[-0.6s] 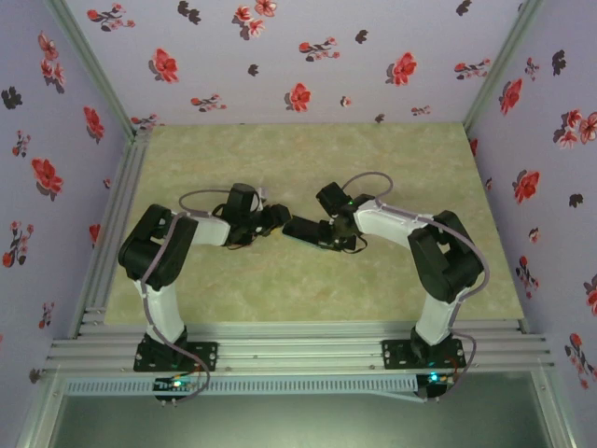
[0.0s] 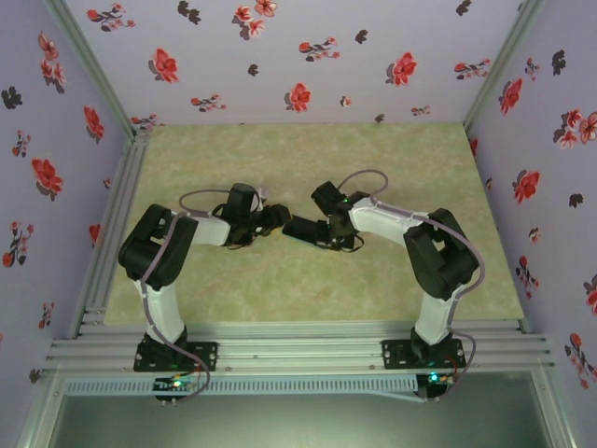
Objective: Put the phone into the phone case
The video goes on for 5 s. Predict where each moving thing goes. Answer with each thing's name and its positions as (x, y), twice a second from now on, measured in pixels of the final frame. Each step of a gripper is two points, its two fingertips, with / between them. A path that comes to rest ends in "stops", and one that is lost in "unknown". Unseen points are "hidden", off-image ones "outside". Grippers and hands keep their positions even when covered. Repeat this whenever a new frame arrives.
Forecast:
robot's right gripper: (327, 250)/(328, 250) (326, 250)/(327, 250) (326, 250)/(327, 250) (326, 251)/(327, 251) (326, 252)/(327, 252) (326, 252)/(326, 252) (325, 252)/(326, 252) (324, 252)/(325, 252) (323, 250)/(324, 250) (319, 245)/(319, 246) (333, 226)/(334, 226)

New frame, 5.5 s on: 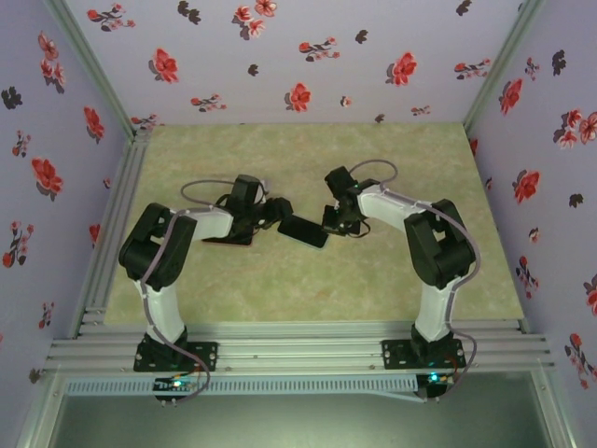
robot's left gripper: (283, 217)/(293, 211) (283, 218)/(293, 211) (283, 218)/(293, 212) (283, 218)/(293, 212) (281, 213)/(291, 207) (270, 198)/(282, 193) (233, 194)/(257, 188) (165, 200)/(198, 188) (141, 214)/(175, 203) (154, 219)/(187, 212) (163, 206)/(195, 202)
robot's right gripper: (332, 232)/(332, 232) (330, 230)/(331, 230) (330, 232)/(330, 232) (329, 232)/(330, 232) (329, 231)/(330, 232) (330, 215)/(330, 215) (339, 203)/(371, 206) (391, 197)/(424, 203) (408, 202)/(441, 210) (406, 204)/(437, 212) (403, 205)/(434, 212)

